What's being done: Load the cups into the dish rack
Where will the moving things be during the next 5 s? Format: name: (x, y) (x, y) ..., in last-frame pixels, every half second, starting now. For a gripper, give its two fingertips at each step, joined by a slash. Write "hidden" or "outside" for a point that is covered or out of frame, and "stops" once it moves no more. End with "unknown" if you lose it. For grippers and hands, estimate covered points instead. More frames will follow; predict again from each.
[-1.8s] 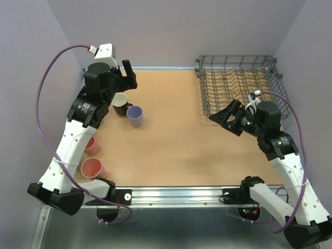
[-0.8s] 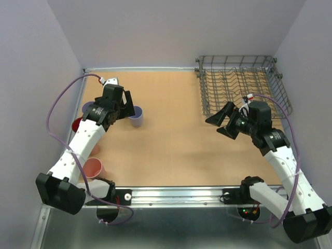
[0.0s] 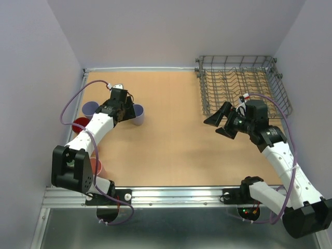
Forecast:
small lavender cup: (137, 115) (138, 114) (138, 114) (152, 112) (165, 109) (178, 108) (178, 110) (172, 95) (168, 78) (168, 72) (171, 68)
robot's left gripper: (119, 118)/(132, 115) (120, 116)/(132, 113) (122, 116)/(134, 114) (130, 115)/(131, 115) (154, 91)/(155, 91) (171, 107)/(172, 107) (173, 105)/(174, 105) (163, 94)/(164, 94) (163, 77)/(164, 76) (162, 71)/(163, 71) (167, 68)/(167, 68)
robot's right gripper: (204, 121)/(214, 130) (204, 121)/(214, 130) (204, 119)/(215, 127) (202, 116)/(214, 123) (176, 102)/(190, 104) (178, 104)/(193, 105) (181, 101)/(197, 103) (184, 75)/(195, 85) (176, 65)/(180, 79) (176, 54)/(173, 70) (170, 59)/(168, 72)

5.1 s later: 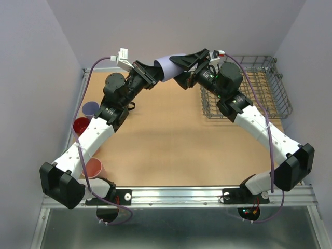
small lavender cup: (171, 67) (180, 62) (222, 45) (241, 55) hidden hidden hidden (252, 70) stops
robot's left gripper: (166, 68)/(167, 68) (159, 77)/(167, 73) (146, 90)/(158, 86) (143, 103)/(155, 100) (143, 112)/(154, 108) (139, 113)/(151, 110) (138, 116)/(150, 113) (137, 119)/(149, 115) (125, 116)/(137, 111) (115, 111)/(126, 105) (114, 107)/(123, 101)
robot's right gripper: (169, 58)/(168, 72) (181, 52)/(180, 65) (220, 37)/(224, 48) (241, 47)/(253, 55) (249, 66)/(259, 73) (251, 68)/(261, 74) (250, 67)/(263, 75) (261, 49)/(275, 60) (232, 59)/(244, 71) (205, 86)/(218, 94) (203, 96)/(215, 103)

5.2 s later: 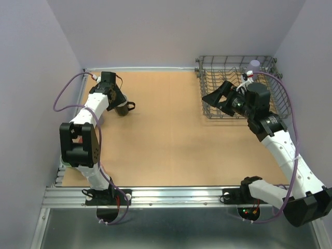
black mug with white interior: (121, 104) (126, 105) (136, 92) (149, 77) (154, 73) (156, 74) (160, 76) (163, 76) (166, 77) (210, 69) (246, 69)
robot's left gripper: (114, 107)/(122, 103) (118, 107)/(118, 107) (127, 101)/(127, 101) (140, 74)/(140, 74) (145, 75)/(145, 74) (147, 75)/(148, 75) (151, 78)/(152, 78) (155, 78)/(155, 78) (154, 85)/(160, 80) (148, 93)/(157, 88) (145, 97)/(154, 94)
robot's right gripper: (203, 98)/(215, 104) (201, 100)/(213, 107) (197, 101)/(208, 110) (188, 81)/(190, 96) (172, 71)/(170, 86) (166, 64)/(163, 79) (163, 62)/(160, 77) (161, 62)/(159, 76) (163, 64)/(162, 78) (210, 53)/(214, 65) (252, 53)/(263, 64)

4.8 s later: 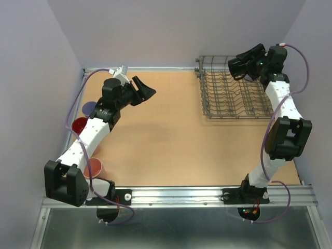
black mug with white interior: (240, 67) (253, 72) (258, 79) (261, 85) stops
robot's left gripper: (147, 95)/(155, 91) (144, 102)/(153, 99) (139, 107)/(150, 104) (138, 111)/(149, 108) (138, 113)/(149, 110) (138, 114)/(149, 111) (138, 114)/(149, 111) (138, 113)/(149, 111) (121, 109)/(133, 104) (93, 113)/(105, 106) (79, 110)/(89, 102)
robot's right gripper: (236, 56)/(243, 68) (254, 61)/(266, 70) (258, 74)/(270, 82) (265, 80)/(275, 89) (264, 76)/(273, 87) (264, 75)/(274, 87) (263, 75)/(273, 86) (271, 59)/(281, 72) (241, 49)/(255, 61) (197, 97)/(211, 104) (198, 103)/(212, 109)

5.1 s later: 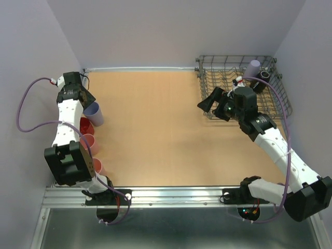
tall lavender cup: (93, 113) (94, 112) (96, 111) (102, 108) (120, 95) (159, 72) (179, 62) (182, 65) (193, 64) (203, 67) (213, 71)
robot's left gripper: (80, 111)/(90, 103) (84, 112)/(91, 106) (86, 114)/(93, 109) (91, 110)/(91, 110) (110, 95)/(110, 95) (154, 65)/(154, 65) (165, 65)/(165, 65) (169, 68)/(169, 68) (167, 84)/(175, 76) (150, 96)/(163, 90) (144, 108)/(157, 102)
robot's right gripper: (198, 105)/(211, 111) (198, 107)/(211, 113) (197, 109)/(211, 115) (196, 110)/(210, 115) (190, 96)/(202, 104) (184, 72)/(185, 85) (186, 56)/(184, 71) (185, 51)/(183, 61) (199, 46)/(199, 57) (229, 36)/(237, 45) (222, 60)/(234, 64)

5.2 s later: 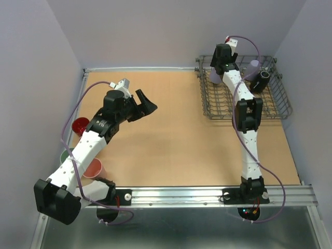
red mug: (83, 127) (83, 127) (83, 127) hidden hidden (83, 127) (90, 120) (108, 103) (128, 85) (155, 66) (157, 64)
robot's left gripper: (143, 112)/(156, 106) (140, 121)/(153, 116) (136, 120)/(150, 114) (113, 119)/(129, 111) (85, 116)/(98, 107) (76, 122)/(89, 113) (85, 121)/(92, 116) (92, 113)/(92, 113) (131, 75)/(131, 75) (150, 61)/(150, 61) (150, 60)/(150, 59)
robot's right gripper: (219, 62)/(230, 66) (220, 65)/(233, 68) (219, 60)/(234, 64) (228, 37)/(246, 45) (188, 86)/(204, 90) (193, 90)/(209, 94) (192, 94)/(208, 98) (189, 97)/(205, 100) (174, 86)/(186, 94) (176, 67)/(176, 82) (174, 53)/(177, 62)

